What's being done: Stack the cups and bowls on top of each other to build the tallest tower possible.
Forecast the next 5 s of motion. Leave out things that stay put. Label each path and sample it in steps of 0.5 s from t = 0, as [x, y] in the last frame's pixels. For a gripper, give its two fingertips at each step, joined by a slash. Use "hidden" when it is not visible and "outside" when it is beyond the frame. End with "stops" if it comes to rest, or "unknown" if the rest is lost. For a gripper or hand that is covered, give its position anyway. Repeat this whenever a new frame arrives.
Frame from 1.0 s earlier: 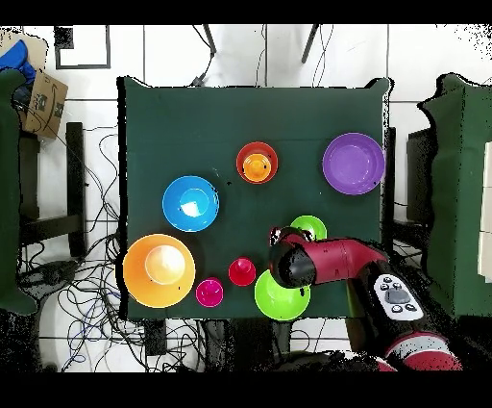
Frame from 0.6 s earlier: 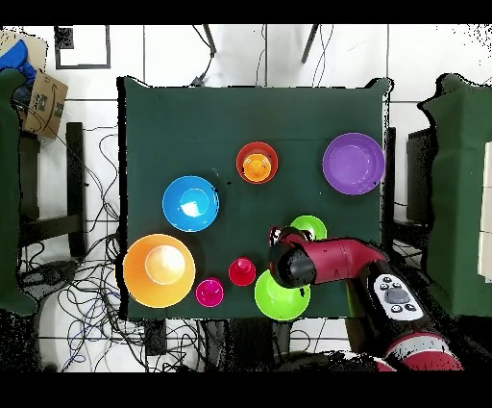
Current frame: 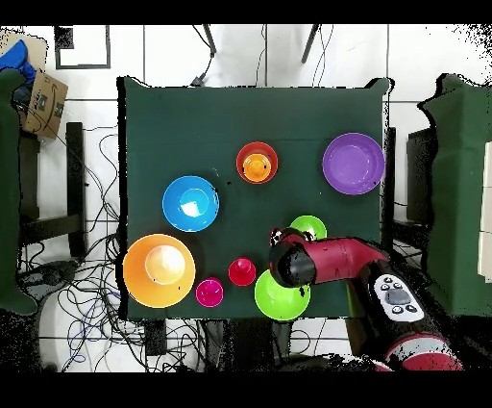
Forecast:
gripper: [291, 229]/[291, 229] [284, 228]/[298, 230] [282, 228]/[296, 230] [280, 230]/[294, 231] [278, 233]/[292, 234] [280, 237]/[293, 239] [279, 239]/[293, 240] [285, 241]/[291, 241] [291, 239]/[292, 240] [292, 239]/[293, 239] [298, 234]/[298, 234]

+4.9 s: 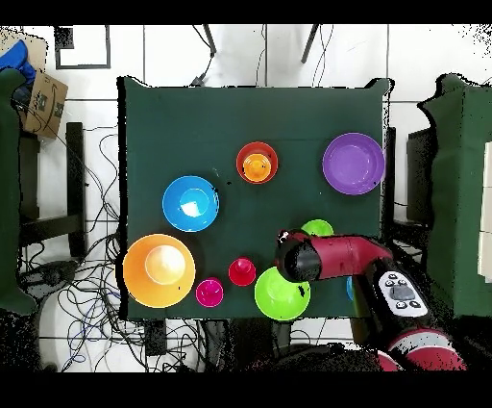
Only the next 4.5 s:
small green bowl: [316, 238] hidden [297, 197] [287, 179] [286, 172] [292, 172] [297, 167] [300, 162] [299, 158] [296, 158]
gripper: [298, 234]/[298, 234] [287, 220]/[287, 220] [280, 193]/[280, 193] [270, 170]/[270, 170] [266, 167]/[266, 167] [273, 166]/[273, 166] [280, 161]/[280, 161] [285, 155]/[285, 155] [282, 149]/[282, 149] [275, 149]/[275, 149]

